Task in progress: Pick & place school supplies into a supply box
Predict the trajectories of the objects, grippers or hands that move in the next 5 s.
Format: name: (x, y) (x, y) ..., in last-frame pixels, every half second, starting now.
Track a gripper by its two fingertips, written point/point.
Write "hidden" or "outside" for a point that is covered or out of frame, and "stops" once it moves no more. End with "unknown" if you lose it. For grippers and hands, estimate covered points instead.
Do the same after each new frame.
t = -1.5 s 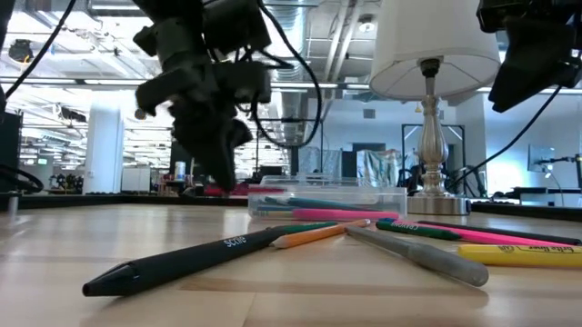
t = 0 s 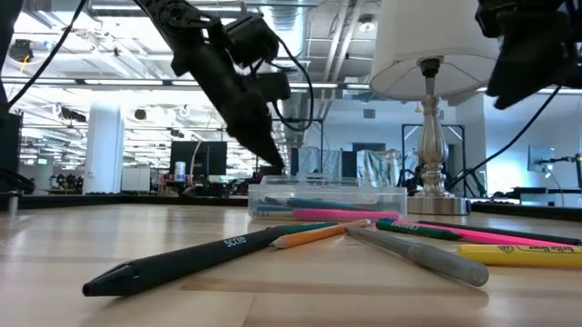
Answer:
green crayon: hidden hidden hidden hidden hidden (525, 229) (486, 198) (418, 161) (327, 152) (315, 165) (322, 182)
robot's left gripper: (285, 168)/(285, 167) (278, 119)/(278, 116) (272, 112)/(272, 110) (270, 114)/(270, 111) (249, 127)/(247, 125) (244, 130)/(242, 128) (238, 133)/(236, 131) (222, 141)/(221, 139) (207, 138)/(205, 135) (208, 134)/(207, 132) (211, 132)/(211, 130)
robot's right gripper: (491, 97)/(498, 108) (499, 164)/(512, 173) (503, 224)/(519, 232) (524, 250)/(539, 254) (548, 255)/(549, 255) (527, 241)/(527, 241) (501, 205)/(501, 205) (409, 153)/(409, 153) (322, 145)/(322, 145) (321, 185)/(321, 185) (321, 183)/(322, 183)

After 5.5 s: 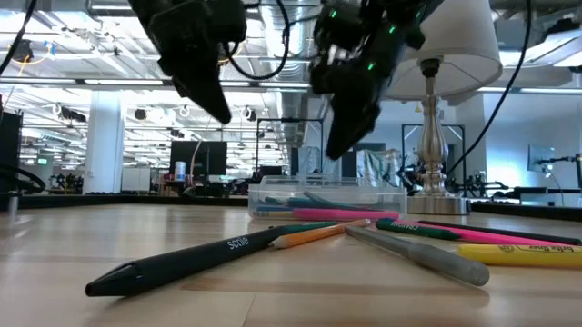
green crayon: (329, 200) (346, 201) stops
green crayon: (300, 228) (300, 228) (300, 228) (300, 228) (300, 228) (296, 228) (285, 227) (259, 224) (251, 223) (297, 174) (306, 167)
robot's left gripper: (230, 122)/(230, 119) (265, 111)/(267, 105) (305, 157)/(309, 149) (313, 194)/(319, 190) (314, 211)/(319, 209) (320, 240)/(326, 240) (286, 244)/(288, 248) (252, 234)/(252, 235) (246, 231)/(246, 231) (304, 174)/(304, 174) (310, 169)/(310, 169)
robot's right gripper: (328, 156)/(331, 159) (401, 117)/(404, 120) (498, 133)/(500, 137) (555, 152)/(554, 155) (547, 149)/(545, 152) (545, 149)/(544, 152) (545, 149)/(545, 152) (545, 149)/(545, 152) (545, 149)/(545, 152) (540, 148)/(540, 150) (526, 141)/(527, 146)

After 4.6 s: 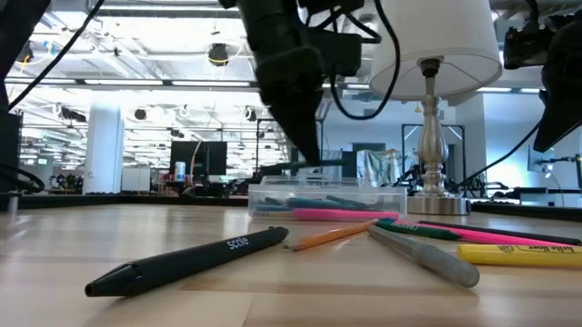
green crayon: (349, 202) (349, 202) (351, 202) (358, 203) (363, 203) stops
green crayon: (306, 164) (305, 167) (305, 176) (307, 202) stops
slim black pen: (500, 233) (500, 233) (500, 233) (500, 233) (500, 233) (500, 233) (500, 233) (509, 232) (534, 231) (555, 230) (555, 230)
robot's left gripper: (316, 165)/(316, 165) (308, 170)/(308, 170) (310, 170)/(310, 171) (291, 173)/(290, 173) (287, 110)/(284, 103) (271, 74)/(268, 67) (265, 74)/(261, 67) (265, 72)/(261, 64) (265, 71)/(261, 62) stops
robot's right gripper: (540, 147)/(540, 150) (524, 140)/(525, 145) (523, 140)/(524, 144) (490, 127)/(495, 136) (450, 121)/(459, 135) (453, 177)/(467, 191) (467, 220)/(481, 229) (502, 241)/(517, 245) (553, 246)/(562, 244) (580, 238)/(576, 233) outside

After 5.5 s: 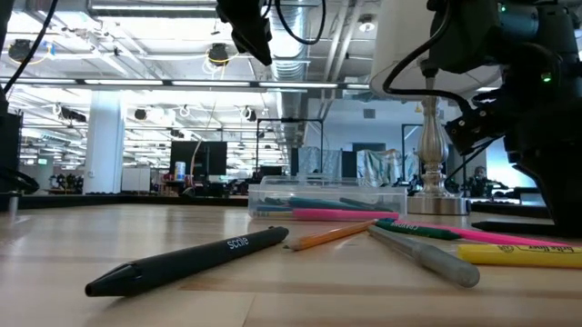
slim black pen: (555, 230) (551, 227) (506, 197) (375, 144) (330, 161) (340, 178) (340, 191) (338, 204) stops
robot's left gripper: (270, 63)/(267, 54) (240, 81)/(236, 75) (181, 124)/(180, 117) (171, 108)/(171, 100) (171, 108)/(172, 101) (173, 108)/(174, 101) (179, 102)/(181, 94) (192, 98)/(194, 81) (218, 106)/(222, 78) (243, 171)/(260, 154) (238, 235)/(262, 223)
robot's right gripper: outside outside/(580, 244) (516, 198)/(516, 198) (367, 140)/(367, 140) (328, 167)/(328, 168) (343, 182)/(342, 182) (343, 180)/(341, 181) (364, 117)/(362, 122) (442, 130)/(437, 135) (487, 152)/(478, 156) (487, 153)/(478, 156)

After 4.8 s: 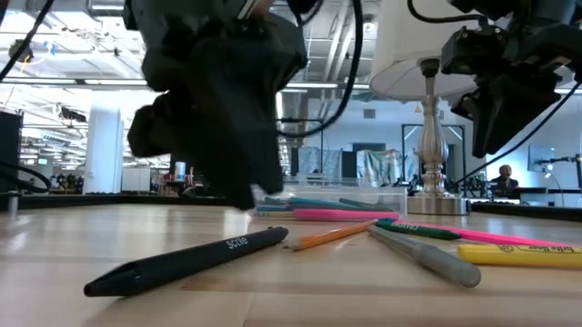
black pen with white logo: (186, 262) (180, 261) (141, 254) (94, 247) (92, 242) (102, 233) (112, 231) (125, 229) (219, 186) (282, 168) (322, 163)
robot's left gripper: (249, 208)/(271, 193) (203, 254)/(225, 247) (146, 254)/(154, 258) (107, 256)/(124, 260) (97, 251)/(105, 258) (112, 252)/(109, 254) (131, 249)/(121, 253) (140, 248)/(137, 250) (228, 189)/(227, 190) (309, 162)/(309, 163) (328, 164)/(329, 164)
robot's right gripper: (487, 153)/(477, 156) (487, 153)/(478, 156) (481, 152)/(472, 155) (481, 152)/(472, 155) (480, 152)/(472, 155) (480, 152)/(472, 155) (478, 151)/(470, 154) (465, 144)/(458, 148) (465, 144)/(459, 148) (474, 141)/(468, 146) (478, 139)/(472, 143)

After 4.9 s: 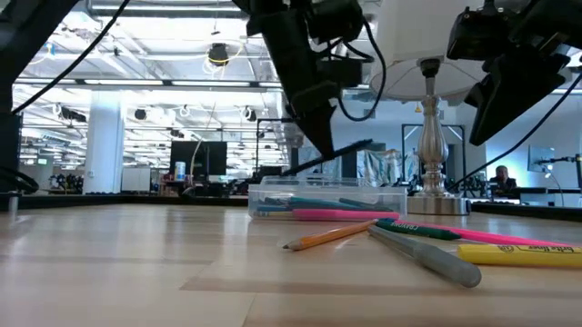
black pen with white logo: (322, 159) (321, 177) (318, 203) stops
orange pencil: (331, 235) (331, 235) (331, 235) (331, 235) (331, 235) (331, 235) (316, 235) stops
green crayon: (417, 230) (417, 230) (417, 230) (417, 230) (417, 230) (417, 230) (403, 233) stops
robot's left gripper: (331, 159)/(331, 159) (326, 178)/(327, 179) (329, 161)/(331, 162) (313, 83)/(312, 76) (238, 65)/(237, 58) (199, 66)/(197, 59) (194, 71)/(191, 65) stops
robot's right gripper: (480, 139)/(474, 143) (478, 140)/(472, 144) (477, 139)/(473, 144) (436, 119)/(435, 129) (447, 176)/(450, 184) (449, 208)/(454, 214) (474, 238)/(480, 241) (509, 246)/(509, 245) (482, 236)/(480, 235) (463, 229)/(462, 231) (464, 239)/(460, 237)

